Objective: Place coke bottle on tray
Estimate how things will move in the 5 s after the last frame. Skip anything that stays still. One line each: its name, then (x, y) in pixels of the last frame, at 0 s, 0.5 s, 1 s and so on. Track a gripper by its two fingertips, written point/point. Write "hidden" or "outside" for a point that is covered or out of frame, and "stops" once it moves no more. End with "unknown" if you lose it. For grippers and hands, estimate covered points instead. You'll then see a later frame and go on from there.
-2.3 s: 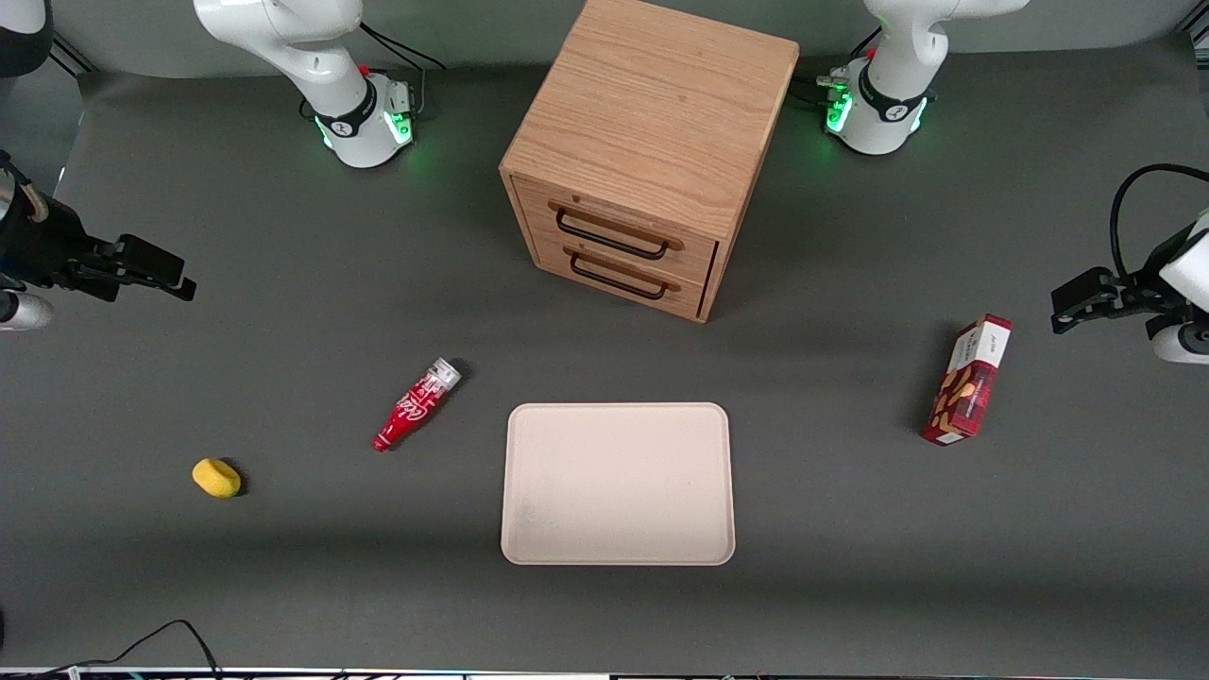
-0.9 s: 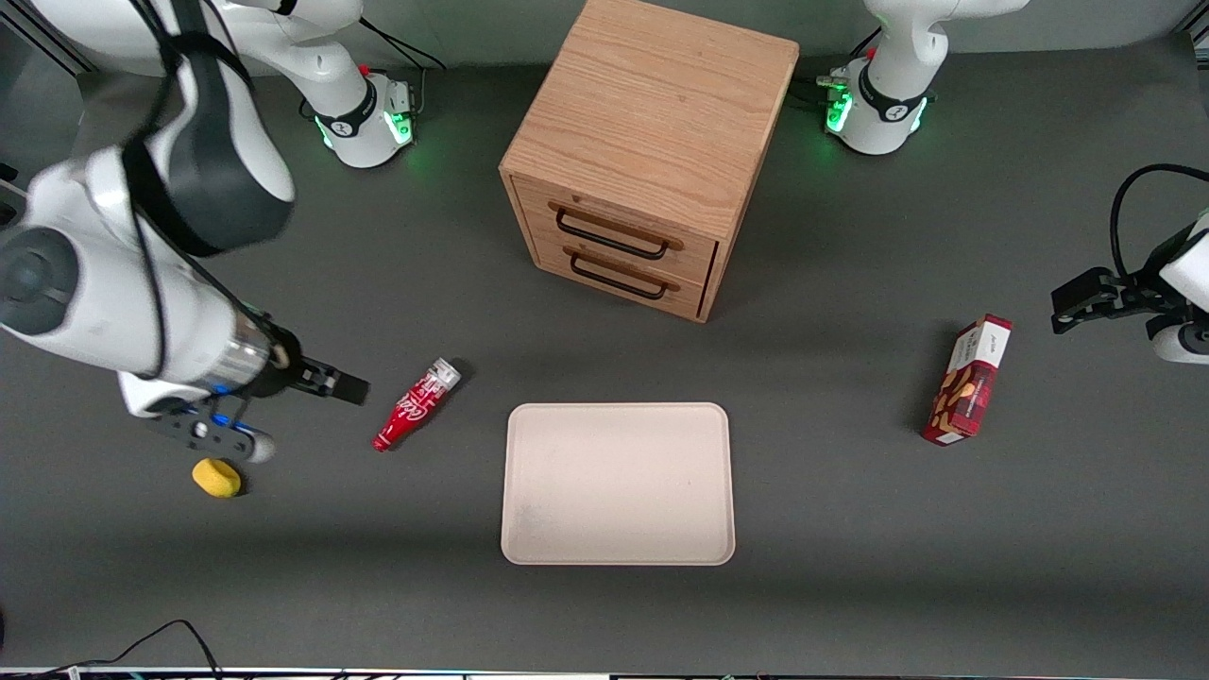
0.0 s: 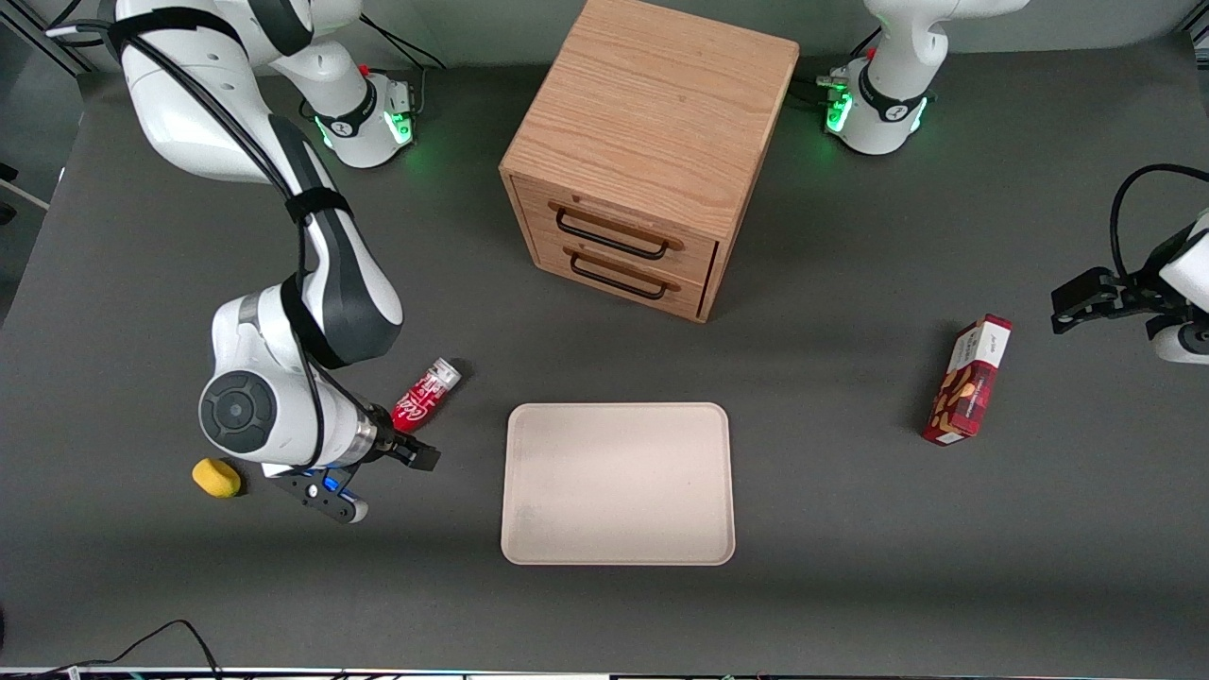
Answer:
red coke bottle: (419, 402) (419, 402) (419, 402) (419, 402) (419, 402) (419, 402) (419, 402) (419, 402) (417, 401) (407, 404) (386, 408)
gripper: (382, 427)/(431, 454) (389, 437)/(431, 467) (392, 419)/(428, 452) (396, 408)/(429, 441) (401, 405)/(432, 438) (401, 398)/(432, 430) (395, 385)/(428, 417) (400, 386)/(432, 415) (408, 394)/(427, 412) (404, 399)/(422, 418) (379, 397)/(399, 418)

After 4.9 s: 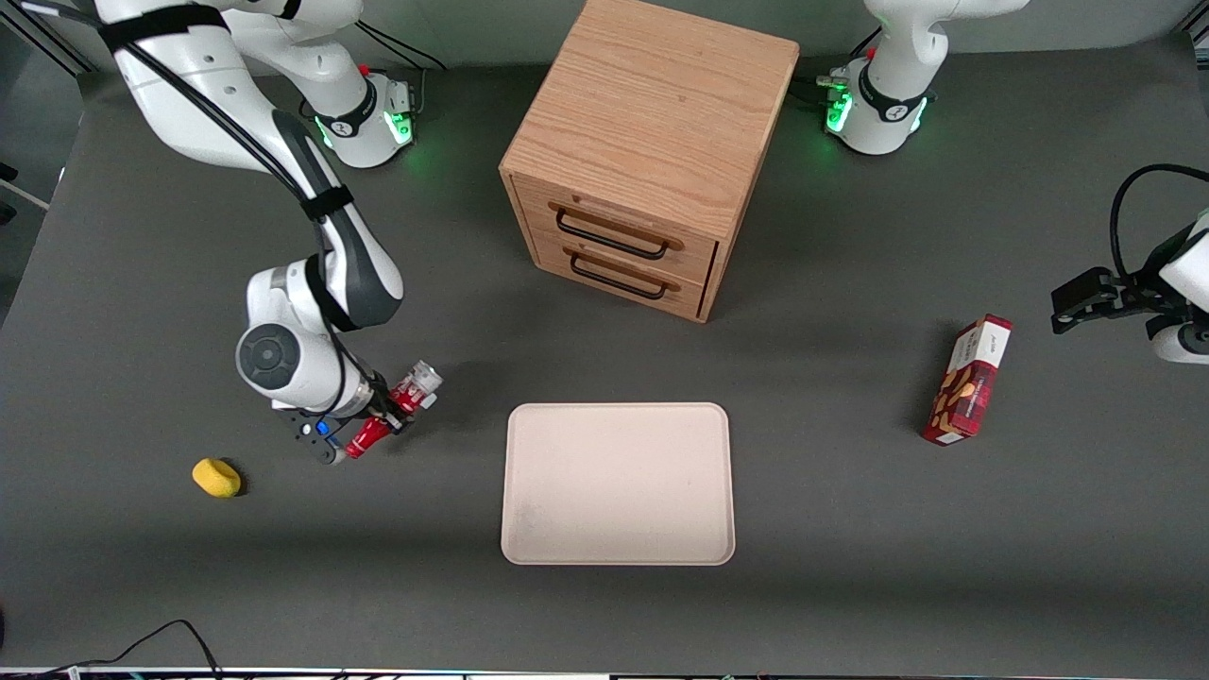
red coke bottle: (395, 408) (353, 406) (333, 411) (409, 448) (469, 472) (502, 472) (534, 472) (539, 472) (546, 473) (551, 474) (561, 475)
gripper: (389, 399)/(408, 420) (330, 389)/(354, 413) (316, 398)/(342, 422) (397, 449)/(425, 469) (463, 471)/(495, 480) (501, 473)/(532, 476) (522, 470)/(551, 472) (522, 471)/(554, 473) (512, 471)/(562, 474) (512, 471)/(562, 474) (499, 469)/(552, 473)

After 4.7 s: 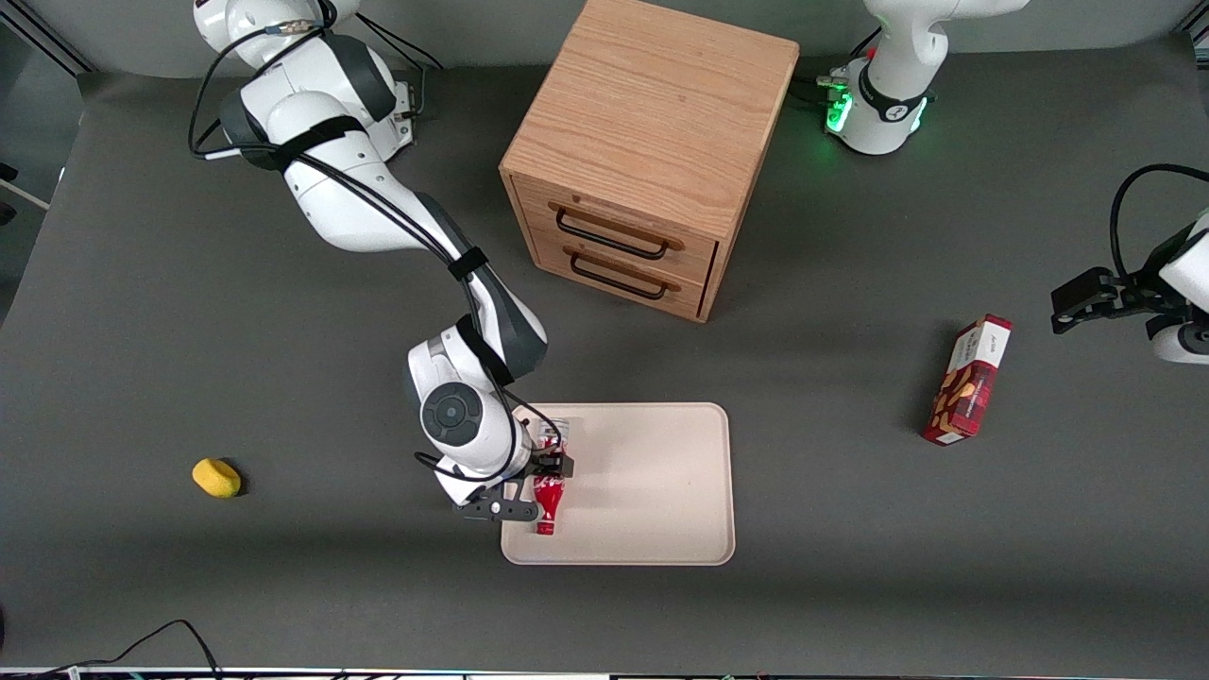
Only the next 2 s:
red coke bottle: (552, 474) (566, 475) (580, 476) (594, 476) (608, 476)
gripper: (512, 472)/(562, 475) (481, 463)/(536, 468) (402, 440)/(460, 451) (309, 389)/(369, 404) (223, 316)/(282, 332)

